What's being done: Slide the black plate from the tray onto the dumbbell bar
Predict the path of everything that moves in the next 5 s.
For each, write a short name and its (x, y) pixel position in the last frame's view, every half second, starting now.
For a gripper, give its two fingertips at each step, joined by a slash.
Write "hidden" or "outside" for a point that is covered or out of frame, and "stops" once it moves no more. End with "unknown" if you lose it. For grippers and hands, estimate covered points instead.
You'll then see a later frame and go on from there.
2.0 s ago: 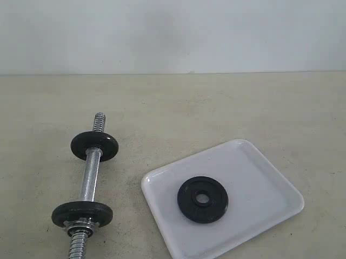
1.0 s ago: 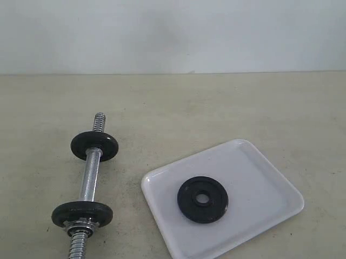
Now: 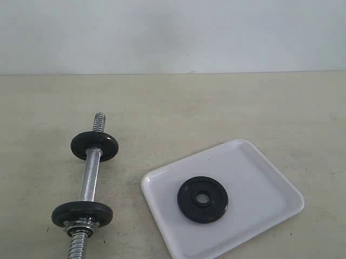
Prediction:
chrome dumbbell bar with black plates: (89, 180) (89, 180) (89, 180) (89, 180) (89, 180) (89, 180) (89, 180) (89, 180) (89, 180) (92, 180) (96, 180)
robot's left gripper: outside outside outside outside outside outside (80, 136)/(82, 135) (76, 150)/(99, 144) (81, 165)/(103, 158) (88, 153)/(105, 147) (97, 164)/(115, 157)
robot's right gripper: outside outside outside outside outside (344, 83)/(344, 83) (337, 87)/(337, 87) (332, 90)/(332, 90) stops

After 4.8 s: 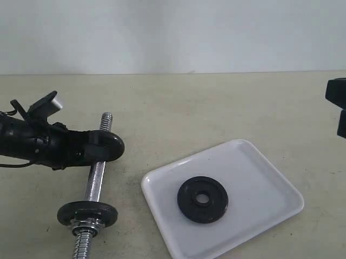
chrome dumbbell bar with black plates: (95, 180) (98, 181) (89, 185) (75, 188) (64, 200) (56, 195) (51, 184) (53, 180) stops
robot's left gripper: (91, 160)/(107, 154) (104, 159)/(116, 154) (104, 166)/(114, 165) (98, 171)/(105, 173) (88, 188)/(93, 193) (87, 194)/(92, 201) (73, 169)/(79, 178) (79, 172)/(84, 181) (81, 173)/(87, 181) stops
robot's right gripper: (331, 88)/(331, 88) (330, 88)/(330, 88) (330, 88)/(330, 88) (330, 88)/(330, 88) (302, 108)/(302, 108) (250, 148)/(250, 148) (209, 159)/(210, 159) (183, 179)/(226, 153) (179, 195)/(220, 167) (182, 209)/(222, 181) (174, 210)/(214, 182)

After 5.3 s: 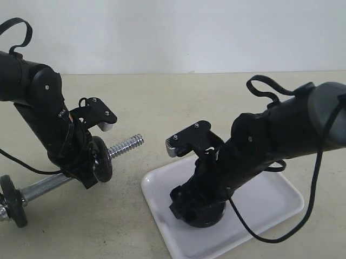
black weight plate: (201, 204) (202, 208) (204, 212) (204, 213) (204, 213) (204, 213) (208, 210) (208, 209) (207, 203) (208, 181) (186, 137)
chrome dumbbell bar with black plates: (56, 181) (56, 181) (56, 181) (56, 181) (56, 181) (56, 181) (56, 181) (56, 181) (54, 183) (58, 189) (66, 191)
robot's left gripper: (81, 173)/(87, 181) (82, 173)/(87, 181) (81, 173)/(86, 182) (81, 173)/(86, 182) (81, 173)/(86, 182) (81, 173)/(86, 182) (81, 173)/(86, 182) (81, 173)/(86, 182) (76, 175)/(81, 184) (84, 180)/(88, 190) (94, 177)/(98, 188)
robot's right gripper: (178, 213)/(211, 189) (182, 222)/(215, 193) (182, 230)/(219, 197) (180, 226)/(217, 194) (182, 225)/(220, 194) (182, 229)/(222, 197) (188, 226)/(227, 196) (191, 226)/(225, 198) (187, 216)/(221, 189) (185, 187)/(222, 170) (161, 134)/(202, 125)

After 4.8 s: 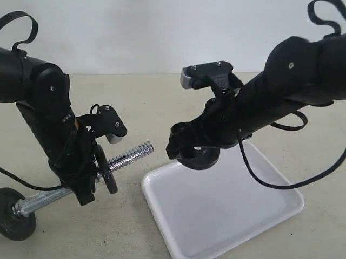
black weight plate: (196, 147) (176, 126) (182, 101) (182, 109) (180, 121) (174, 121) (173, 122) (172, 124) (169, 129) (167, 140) (165, 152)
chrome dumbbell bar with black plates: (60, 192) (72, 190) (75, 189) (80, 189) (79, 189) (80, 190) (85, 192) (85, 192) (87, 192) (87, 196) (87, 201)
robot's left gripper: (84, 181)/(89, 191) (97, 174)/(101, 186) (99, 172)/(103, 184) (104, 172)/(108, 184) (103, 173)/(107, 185) (103, 173)/(107, 186) (110, 175)/(114, 188) (111, 175)/(114, 188) (113, 176)/(117, 188) (115, 183)/(117, 196) (115, 185)/(118, 197)
robot's right gripper: (171, 150)/(210, 136) (152, 126)/(193, 119) (163, 99)/(194, 102) (163, 105)/(192, 106) (161, 122)/(188, 123) (157, 120)/(182, 122) (156, 119)/(181, 122) (155, 124)/(179, 128) (155, 124)/(180, 129) (157, 138)/(184, 146) (152, 145)/(175, 156)

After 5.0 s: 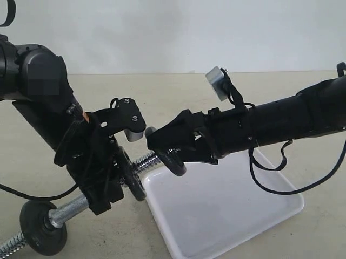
black weight plate: (165, 152) (163, 164) (153, 174) (139, 174) (125, 150) (118, 147) (124, 139) (123, 136) (119, 134) (114, 132) (109, 130)
chrome dumbbell bar with black plates: (87, 201) (86, 205) (87, 207) (88, 199) (79, 177) (73, 173) (81, 166) stops
robot's left gripper: (115, 185)/(118, 197) (115, 186)/(118, 198) (115, 190)/(118, 203) (112, 183)/(116, 195) (101, 160)/(107, 170) (93, 157)/(101, 165) (101, 151)/(109, 159) (100, 150)/(108, 157) (96, 149)/(106, 154) (94, 149)/(105, 152) (91, 149)/(102, 151)
robot's right gripper: (152, 145)/(175, 156) (151, 138)/(177, 152) (159, 143)/(189, 153) (169, 95)/(185, 97) (182, 91)/(182, 91) (244, 106)/(244, 106) (254, 141)/(254, 141) (254, 142)/(254, 142) (253, 143)/(254, 143) (253, 146)/(253, 146) (252, 150)/(252, 150)

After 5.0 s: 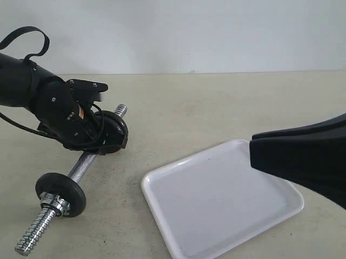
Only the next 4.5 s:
black weight plate: (109, 130) (105, 129) (99, 127) (93, 126) (89, 125) stops
chrome dumbbell bar with black plates: (83, 165) (79, 162) (72, 161) (67, 160) (63, 159) stops
robot's left gripper: (91, 149)/(102, 151) (81, 138)/(112, 147) (64, 90)/(86, 97) outside outside outside outside outside outside outside
robot's right gripper: (252, 150)/(252, 150) (253, 152)/(254, 151) (320, 69)/(321, 68) outside outside outside outside outside outside outside

